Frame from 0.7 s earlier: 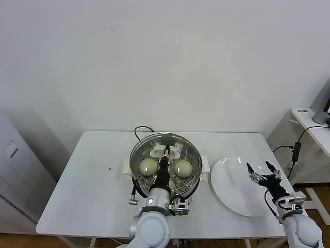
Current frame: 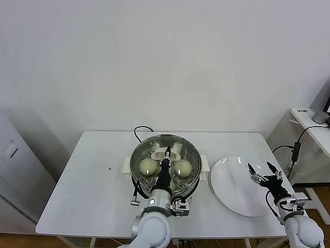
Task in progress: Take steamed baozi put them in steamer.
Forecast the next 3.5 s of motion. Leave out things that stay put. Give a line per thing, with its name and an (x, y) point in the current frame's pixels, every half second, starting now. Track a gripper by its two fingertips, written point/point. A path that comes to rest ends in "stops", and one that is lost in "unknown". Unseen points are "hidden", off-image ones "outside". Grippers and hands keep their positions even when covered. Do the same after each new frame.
robot's left gripper: (175, 139)/(175, 141) (171, 139)/(172, 143) (169, 140)/(177, 155) (130, 120)/(152, 132) (90, 132)/(111, 133) (88, 148)/(107, 147) (89, 153)/(108, 152) (91, 154)/(109, 153)
robot's right gripper: (273, 157)/(255, 158) (275, 157)/(256, 157) (275, 155)/(256, 156) (280, 157)/(261, 158) (282, 157)/(261, 158) (281, 160)/(261, 160) (278, 160)/(258, 160) (275, 162)/(256, 162)

